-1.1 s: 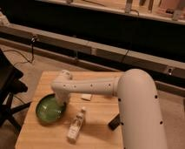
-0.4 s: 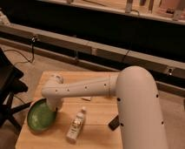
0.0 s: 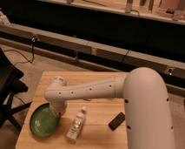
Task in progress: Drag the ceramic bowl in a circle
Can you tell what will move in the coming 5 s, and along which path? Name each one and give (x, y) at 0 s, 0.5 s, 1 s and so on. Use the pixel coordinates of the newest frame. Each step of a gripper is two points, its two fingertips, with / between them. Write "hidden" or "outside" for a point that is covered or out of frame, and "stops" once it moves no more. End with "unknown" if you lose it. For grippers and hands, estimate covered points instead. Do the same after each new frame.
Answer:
green ceramic bowl: (45, 120) (55, 117) (54, 110) (48, 112) (45, 117) (45, 116) (46, 113) (47, 110) (45, 114) (52, 116) (54, 112)
robot's right gripper: (60, 115)/(59, 115) (72, 113)/(70, 114) (67, 106)/(66, 106) (62, 108)/(61, 109) (61, 115)/(60, 116) (70, 114)/(69, 114) (70, 105)/(69, 105) (62, 103)/(61, 104) (60, 111)/(59, 112) (70, 112)/(68, 113) (69, 106)/(68, 107)

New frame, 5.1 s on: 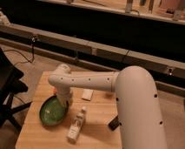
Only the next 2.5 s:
green ceramic bowl: (54, 110) (56, 109) (58, 108) (60, 107) (61, 106) (62, 104)
robot's right gripper: (70, 107)/(69, 107) (72, 107)/(70, 107) (73, 105)/(72, 106) (75, 103)/(74, 103) (75, 103)/(74, 104) (78, 102)/(76, 102)

